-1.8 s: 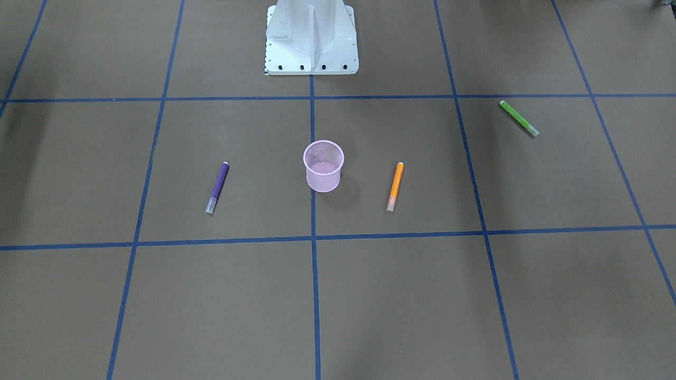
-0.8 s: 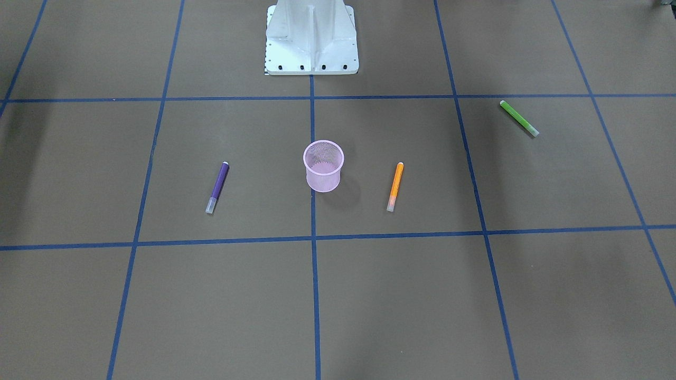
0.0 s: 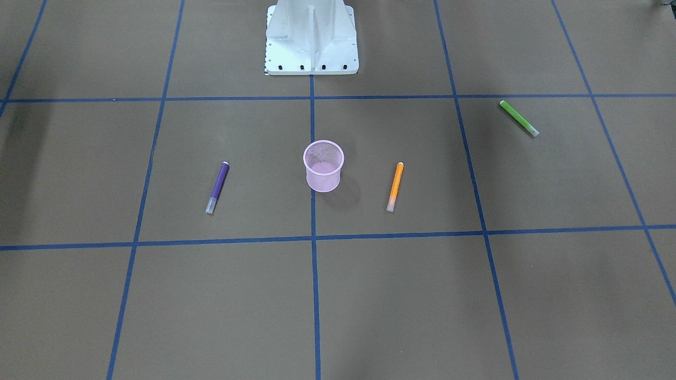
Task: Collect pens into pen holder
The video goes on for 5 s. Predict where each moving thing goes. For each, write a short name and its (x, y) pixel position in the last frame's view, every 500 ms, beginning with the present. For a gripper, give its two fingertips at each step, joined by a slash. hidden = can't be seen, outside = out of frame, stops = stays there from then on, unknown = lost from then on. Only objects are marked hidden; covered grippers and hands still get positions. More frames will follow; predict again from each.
robot's left gripper: outside outside/(674, 167) (636, 131)/(610, 143) (579, 116)/(557, 131) (547, 111)/(525, 126) (542, 113)/(520, 128) (541, 115)/(519, 130) (540, 118)/(521, 132) (538, 122)/(523, 133) (536, 125)/(524, 133) (534, 126)/(525, 133)

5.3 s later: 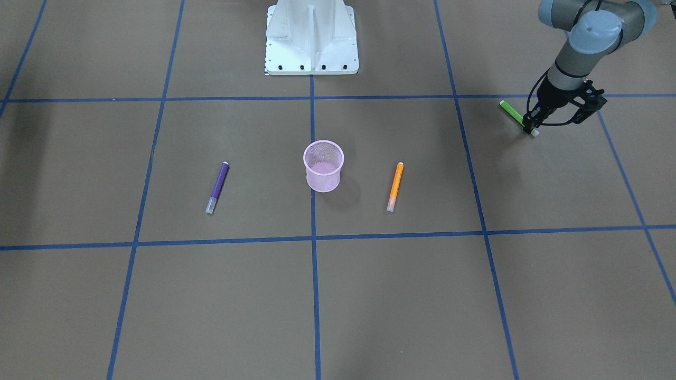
green pen: (519, 118) (522, 124) (526, 129) (527, 138) (521, 159) (484, 172) (429, 180) (398, 186) (380, 191) (371, 188) (364, 186)
robot's left gripper: (532, 127)/(526, 132) (528, 127)/(524, 130) (531, 129)/(527, 131) (539, 153)/(533, 152) (532, 173)/(524, 170) (503, 185)/(494, 182) (444, 188)/(436, 185) (393, 194)/(384, 191) (388, 200)/(380, 198) (374, 195)/(366, 192) (362, 191)/(354, 188)

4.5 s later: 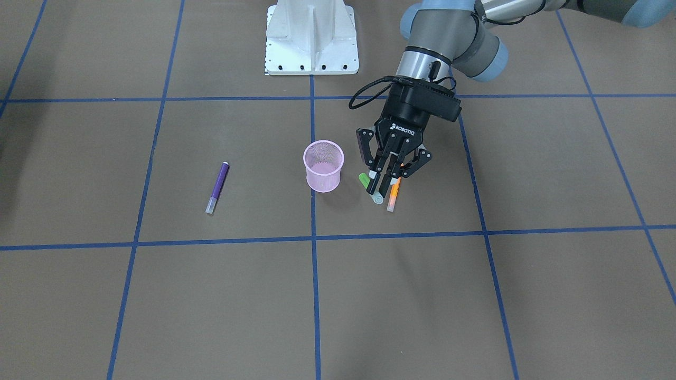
green pen: (371, 188) (363, 186) (356, 184) (355, 185) (356, 187) (355, 188) (353, 188) (347, 185) (335, 172) (326, 161) (324, 157)
robot's left gripper: (373, 194)/(365, 192) (362, 191)/(354, 188) (362, 193)/(354, 191) (363, 195)/(355, 192) (363, 196)/(355, 194) (361, 197)/(353, 194) (360, 198)/(352, 196) (353, 195)/(345, 192) (335, 178)/(328, 175) (326, 162)/(319, 159) (322, 157)/(315, 154)

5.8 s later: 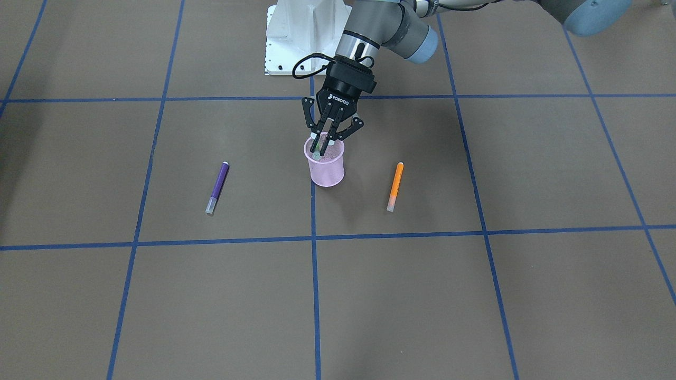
green pen: (320, 151) (324, 158) stops
robot's left gripper: (320, 158)/(313, 155) (328, 169)/(322, 167) (331, 172)/(324, 170) (336, 173)/(326, 170) (352, 167)/(314, 154) (386, 175)/(346, 163) (404, 180)/(366, 169) (400, 192)/(364, 181) (406, 197)/(372, 186) (404, 200)/(374, 191) (394, 200)/(381, 196)
robot's right gripper: outside outside outside outside outside outside outside outside (5, 231)/outside (37, 230)/(26, 237) (40, 231)/(30, 238)

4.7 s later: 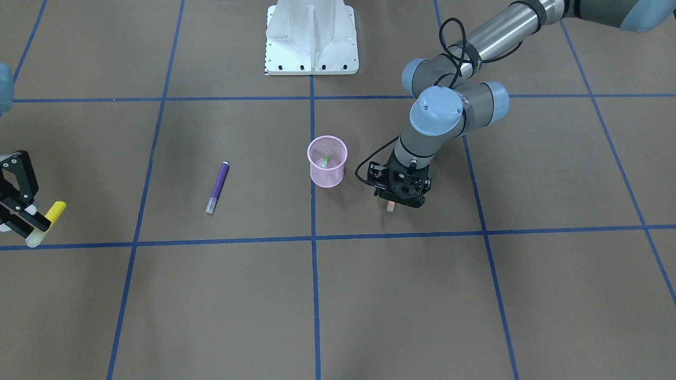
orange pen: (395, 187) (393, 186) (397, 188) (404, 192) (412, 196) (421, 202) (431, 209) (437, 214) (439, 216) (441, 217) (427, 212)
yellow pen: (47, 224) (47, 225) (71, 221) (110, 215) (149, 208) (214, 191) (281, 173) (322, 162) (327, 161) stops
robot's left gripper: (401, 200)/(374, 192) (393, 201)/(381, 197) (391, 200)/(384, 198) (397, 203)/(391, 201) (415, 213)/(408, 211) (431, 224)/(423, 222) (438, 228)/(430, 226) stops
robot's right gripper: (39, 230)/(29, 237) (40, 231)/(30, 238) (39, 232)/(28, 240) (58, 229)/(47, 236) (155, 209)/(146, 216) (255, 179)/(247, 186) (315, 163)/(308, 169) (343, 150)/(337, 157) (345, 152)/(339, 158) (343, 157)/(337, 163) (352, 144)/(328, 168)

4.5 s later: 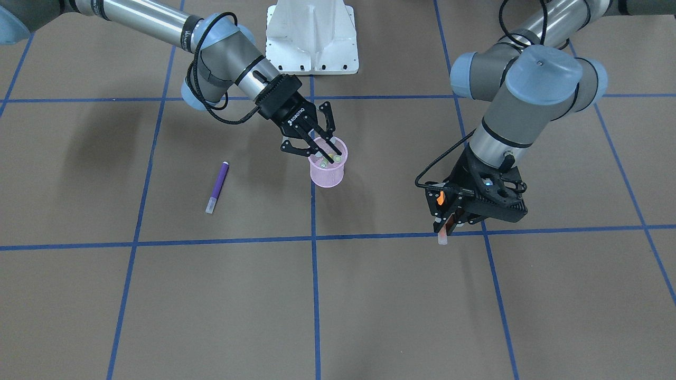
orange pen: (441, 217) (426, 211) (411, 206) (395, 200) (358, 163) (340, 150) (334, 151) (329, 153) (329, 158) (333, 160) (335, 160)
robot's left gripper: (444, 231)/(436, 229) (439, 230)/(431, 228) (438, 227)/(430, 225) (397, 208)/(389, 205) (352, 165)/(344, 162) (346, 151)/(339, 147) (340, 151)/(333, 147) (331, 163)/(324, 159) (334, 170)/(327, 166) stops
robot's right gripper: (343, 157)/(337, 163) (352, 143)/(328, 168) (323, 149)/(289, 179) (256, 170)/(214, 189) (225, 185)/(184, 187) (222, 193)/(182, 188) (226, 207)/(188, 200) (236, 203)/(199, 196) stops

